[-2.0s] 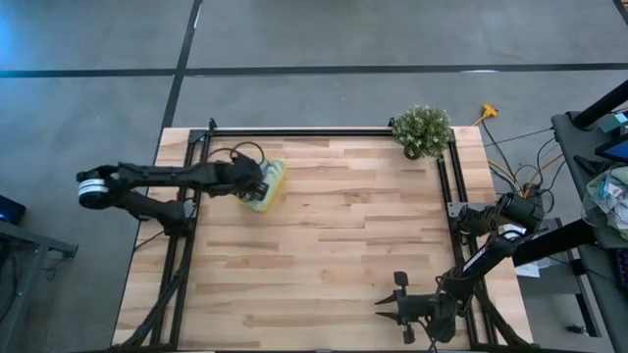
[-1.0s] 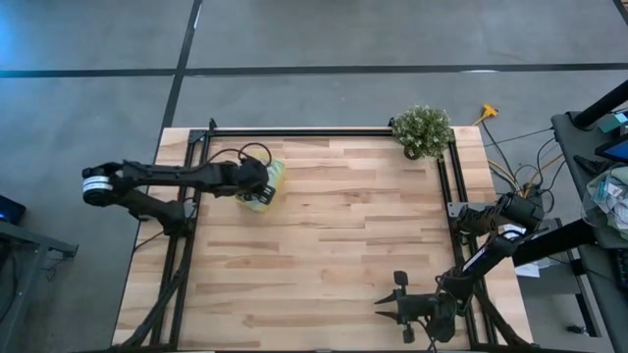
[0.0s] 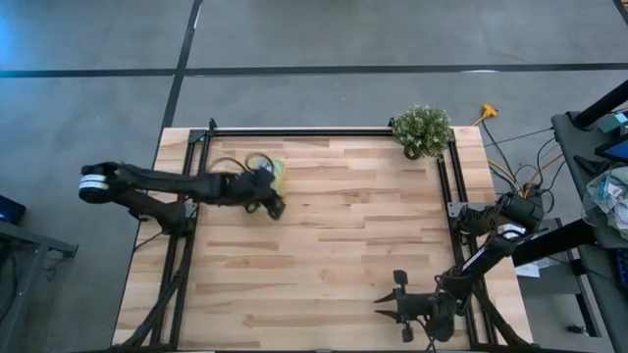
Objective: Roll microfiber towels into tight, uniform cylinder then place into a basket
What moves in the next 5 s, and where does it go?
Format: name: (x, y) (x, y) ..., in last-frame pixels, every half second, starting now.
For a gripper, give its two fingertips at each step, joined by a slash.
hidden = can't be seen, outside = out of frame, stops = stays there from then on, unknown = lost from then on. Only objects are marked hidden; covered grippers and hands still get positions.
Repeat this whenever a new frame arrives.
yellow basket: (260, 182) (251, 177) (242, 172) (236, 170) (230, 168) (224, 167) (222, 157) stops
rolled green towel: (267, 182) (258, 177) (249, 173) (243, 170) (237, 168) (232, 166) (230, 156) stops
rolled gray towel: (252, 178) (244, 174) (235, 169) (229, 168) (222, 167) (215, 166) (214, 155) stops
robot's left gripper: (275, 189)/(281, 195) (278, 191)/(284, 197) (260, 167)/(267, 172) (246, 159)/(253, 163) (252, 176)/(258, 183) (230, 195)/(236, 201) (222, 181)/(229, 186) (220, 172)/(228, 177) (216, 173)/(224, 178) (242, 191)/(248, 197) (249, 199)/(249, 199)
robot's right gripper: (374, 310)/(373, 303) (371, 308)/(371, 301) (372, 308)/(371, 301) (372, 307)/(371, 301) (372, 305)/(372, 299) (370, 305)/(370, 298) (370, 304)/(370, 297) (370, 304)/(370, 297) (369, 301)/(370, 294) (362, 271)/(363, 267) (350, 236)/(350, 236)

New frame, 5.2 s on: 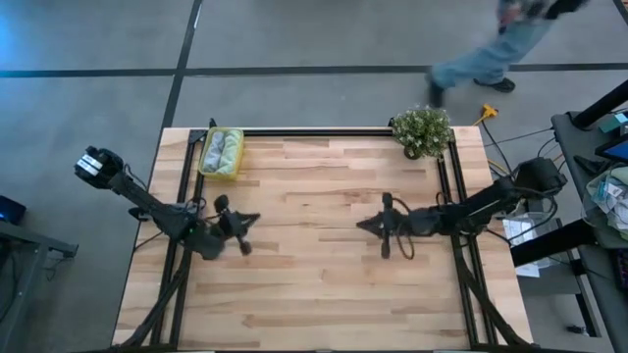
robot's left gripper: (260, 213)/(260, 213) (271, 224)/(271, 224) (269, 211)/(269, 211) (251, 205)/(251, 205) (250, 198)/(250, 198) stops
robot's right gripper: (355, 225)/(355, 225) (367, 220)/(367, 220) (371, 216)/(371, 216) (377, 209)/(377, 209) (380, 196)/(380, 196) (390, 188)/(390, 188) (399, 189)/(399, 189) stops

